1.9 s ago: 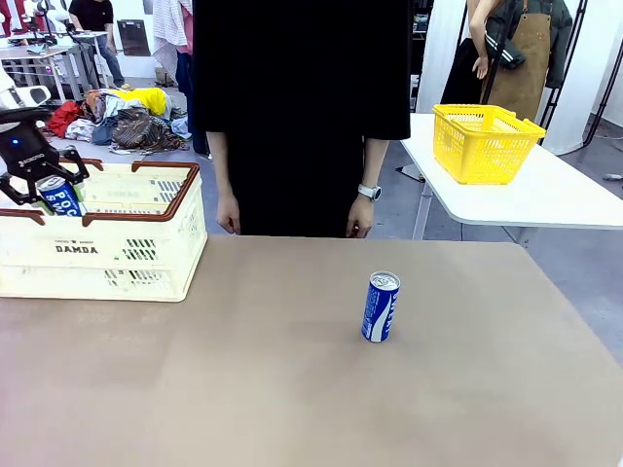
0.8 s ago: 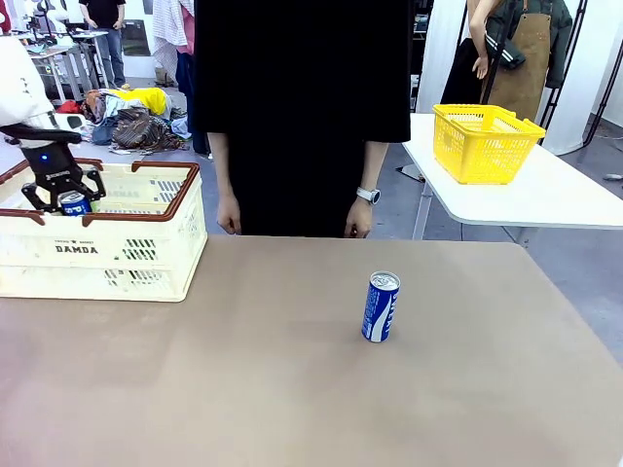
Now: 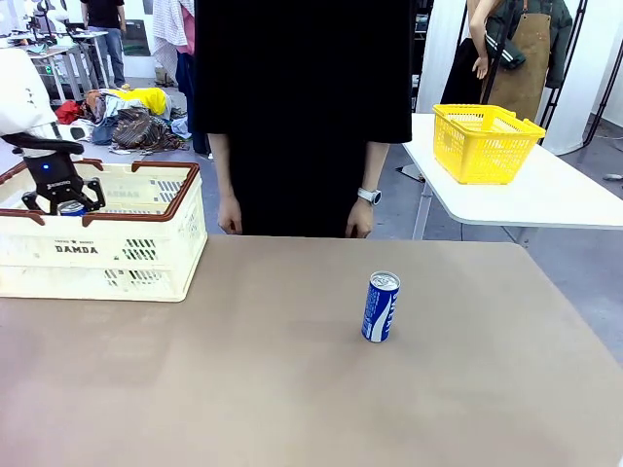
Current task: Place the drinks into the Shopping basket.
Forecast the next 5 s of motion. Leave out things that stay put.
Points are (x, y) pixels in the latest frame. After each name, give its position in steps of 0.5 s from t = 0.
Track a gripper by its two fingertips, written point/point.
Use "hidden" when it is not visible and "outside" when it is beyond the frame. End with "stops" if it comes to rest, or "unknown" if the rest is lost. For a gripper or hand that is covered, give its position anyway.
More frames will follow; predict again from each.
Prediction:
robot's left gripper: (94, 229)/(68, 235) (99, 220)/(57, 229) (87, 164)/(42, 174) (42, 97)/(7, 126) outside outside outside outside outside outside outside

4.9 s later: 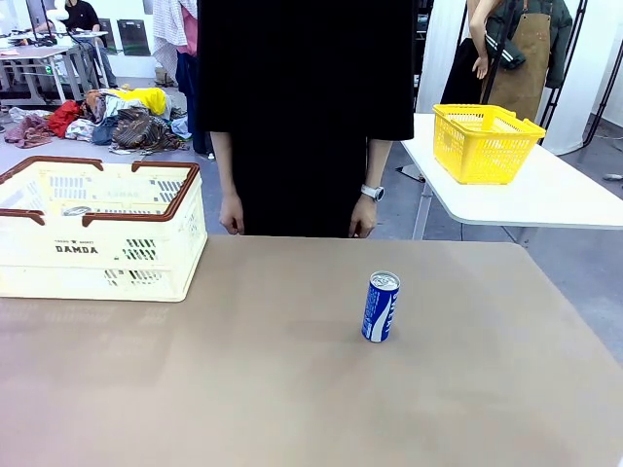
robot's left gripper: outside (125, 160)/(103, 202) (278, 245)/(235, 255) (308, 253)/(266, 250) (312, 253)/(270, 250) (377, 261)/(325, 260) (397, 268)/(348, 268) (409, 291)/(361, 291) (409, 293)/(361, 293) (396, 297)/(367, 297) (396, 298)/(367, 296)

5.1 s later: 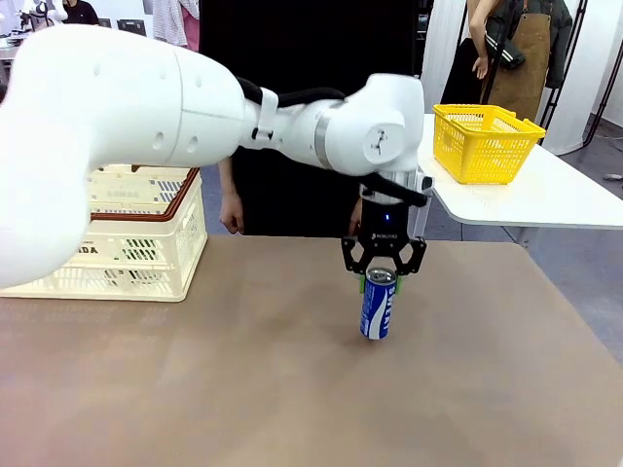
blue Pocari Sweat can: (378, 304) (348, 249) (338, 236) (296, 180) (195, 139) (152, 153) (146, 169) (149, 193) (151, 216) (151, 234) (150, 243)
robot's left gripper: (395, 292)/(365, 290) (368, 237)/(332, 231) (368, 241)/(333, 235) (312, 156)/(279, 156) (204, 116)/(174, 119) (157, 133)/(129, 138) (162, 169)/(135, 175) (162, 189)/(135, 194) (164, 208)/(138, 213) (164, 218)/(138, 223) (170, 216)/(132, 225)

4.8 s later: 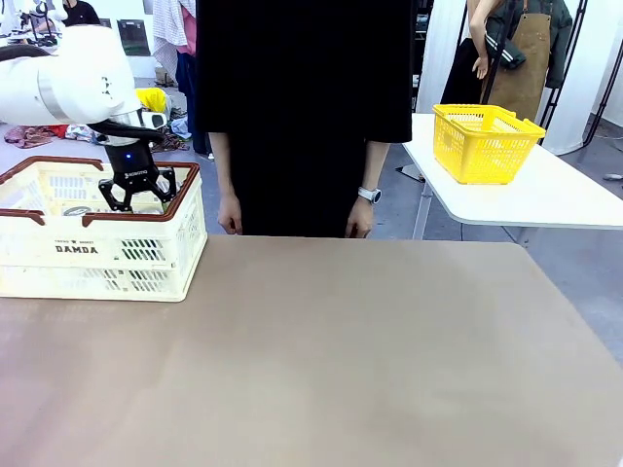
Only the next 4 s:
robot's left gripper: (166, 219)/(137, 225) (170, 212)/(126, 221) (167, 180)/(122, 192) (158, 88)/(105, 110) (204, 121)/(172, 159) (69, 111)/(84, 176) outside/(25, 169) (5, 94)/(32, 165) (3, 93)/(31, 165)

